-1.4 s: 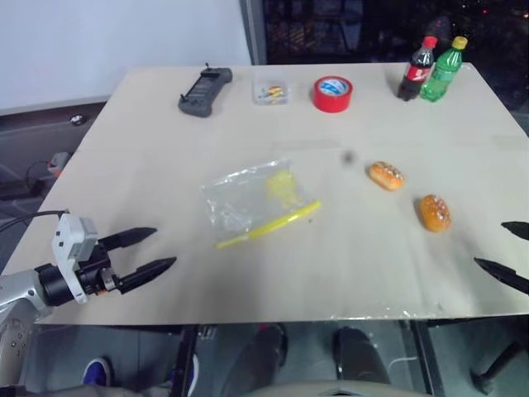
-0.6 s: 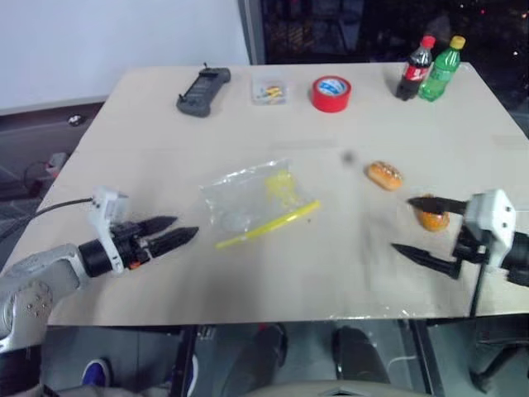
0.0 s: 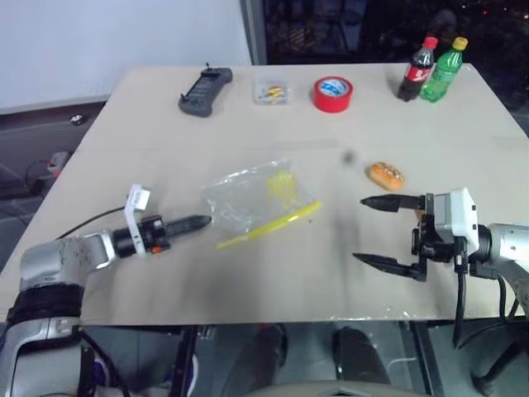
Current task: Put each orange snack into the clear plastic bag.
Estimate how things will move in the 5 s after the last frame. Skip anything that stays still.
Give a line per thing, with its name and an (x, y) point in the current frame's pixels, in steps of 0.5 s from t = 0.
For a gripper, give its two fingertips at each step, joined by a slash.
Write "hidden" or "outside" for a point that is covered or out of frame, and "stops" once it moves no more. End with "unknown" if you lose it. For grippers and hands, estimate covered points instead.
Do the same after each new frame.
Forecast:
clear plastic bag with yellow zipper: (258, 201) (264, 202) (270, 204) (269, 205) (269, 205) (270, 198) (275, 188) (284, 178) (292, 169) (287, 164) (283, 161)
left gripper: (208, 218)/(212, 219) (229, 214)/(233, 214) (250, 211)/(255, 210) (256, 210)/(261, 209) (255, 210)/(258, 208) (250, 198)/(253, 198) (243, 188)/(249, 192) (234, 184)/(245, 193) (224, 179)/(241, 194) (242, 174)/(257, 191) (260, 180)/(274, 197)
right gripper: (360, 201)/(352, 254) (355, 200)/(345, 252) (350, 198)/(338, 249) (347, 196)/(335, 246) (345, 195)/(331, 242) (333, 189)/(320, 232) (325, 173)/(314, 208) (329, 154)/(322, 173) (334, 136)/(331, 139) (330, 133)/(327, 137) (326, 131)/(323, 135)

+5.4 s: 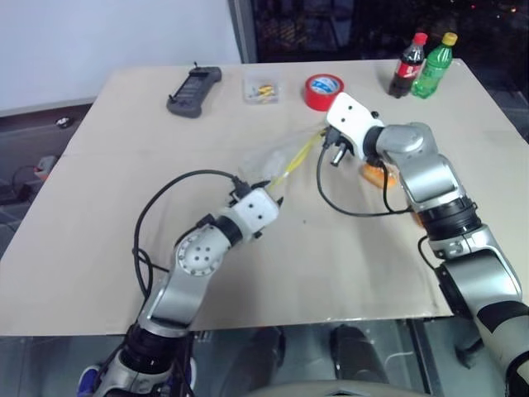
clear plastic bag with yellow zipper: (280, 159) (279, 159) (288, 158) (299, 160) (304, 159) (300, 155) (297, 159) (287, 164) (284, 163) (284, 159) (285, 158)
orange sesame bread roll: (379, 175) (376, 174) (378, 175) (379, 175) (379, 175) (375, 174) (377, 174) (377, 174) (375, 174) (378, 174) (364, 170)
left gripper: (270, 181)/(283, 197) (276, 180)/(282, 188) (264, 163)/(268, 166) (261, 162)/(264, 166) (256, 161)/(259, 165) (254, 160)/(257, 164) (261, 168)/(264, 172) (264, 177)/(267, 181) (260, 177)/(263, 181) (257, 175)/(260, 179) (260, 173)/(263, 177)
right gripper: (324, 130)/(321, 134) (323, 130)/(320, 134) (337, 143)/(324, 154) (362, 156)/(351, 166) (380, 166)/(372, 174) (341, 160)/(338, 163) (301, 158)/(296, 164) (313, 166)/(304, 181) (322, 159)/(310, 184) (361, 153)/(342, 181) (372, 164)/(358, 180)

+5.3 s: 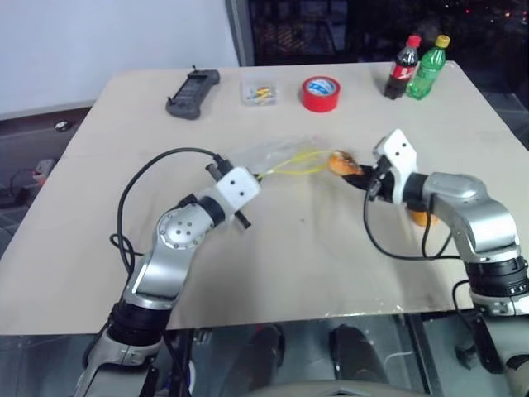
clear plastic bag with yellow zipper: (283, 158) (288, 167) (288, 174) (287, 173) (292, 171) (291, 171) (290, 172) (284, 177) (280, 181) (281, 176) (276, 171)
orange sesame bread roll: (345, 165) (319, 166) (298, 171) (300, 172) (298, 171) (298, 172) (298, 172) (288, 173) (277, 170) (275, 168) (272, 166)
darker orange sesame bread roll: (424, 208) (424, 208) (424, 208) (425, 209) (422, 210) (386, 203) (349, 197) (305, 189) (299, 180) (303, 176) (299, 178)
left gripper: (259, 174)/(262, 178) (271, 183)/(274, 187) (273, 198)/(276, 202) (267, 192)/(271, 196) (266, 186)/(269, 190) (266, 187)/(269, 191) (266, 188)/(269, 192) (263, 199)/(266, 203) (261, 208)/(264, 213) (258, 198)/(262, 202) (251, 181)/(256, 184)
right gripper: (350, 164)/(341, 176) (324, 164)/(313, 176) (308, 171)/(297, 186) (338, 166)/(313, 185) (420, 163)/(385, 178) (387, 176)/(362, 189) (355, 189)/(339, 200) (315, 185)/(303, 197) (309, 177)/(294, 191) (317, 169)/(298, 189) (329, 168)/(318, 194)

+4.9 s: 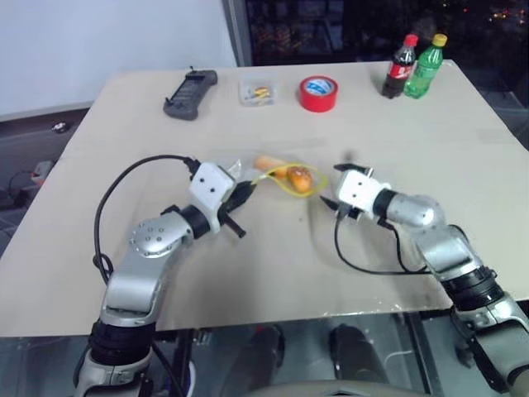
clear plastic bag with yellow zipper: (276, 171) (274, 169) (300, 148) (317, 169) (311, 177) (311, 176) (311, 178) (311, 180) (312, 181) (312, 181) (315, 177)
orange sesame bread roll: (272, 166) (272, 165) (301, 150) (325, 166) (319, 173) stops
darker orange sesame bread roll: (299, 179) (298, 175) (325, 148) (345, 172) (334, 189) (334, 189) (334, 190) (333, 190) (333, 190) (333, 189) (335, 186)
left gripper: (252, 181)/(256, 184) (249, 180)/(253, 184) (264, 148)/(267, 153) (282, 173)/(285, 177) (272, 171)/(274, 175) (279, 169)/(281, 174) (278, 171)/(280, 176) (277, 173)/(280, 178) (277, 175)/(279, 180) (277, 175)/(279, 180) (273, 165)/(275, 170)
right gripper: (333, 166)/(320, 197) (313, 175)/(312, 181) (342, 139)/(342, 146) (360, 165)/(361, 173) (398, 192)/(390, 208) (297, 166)/(293, 186) (293, 168)/(291, 185) (290, 169)/(289, 183) (286, 171)/(286, 181) (284, 174)/(284, 179) (312, 171)/(312, 177)

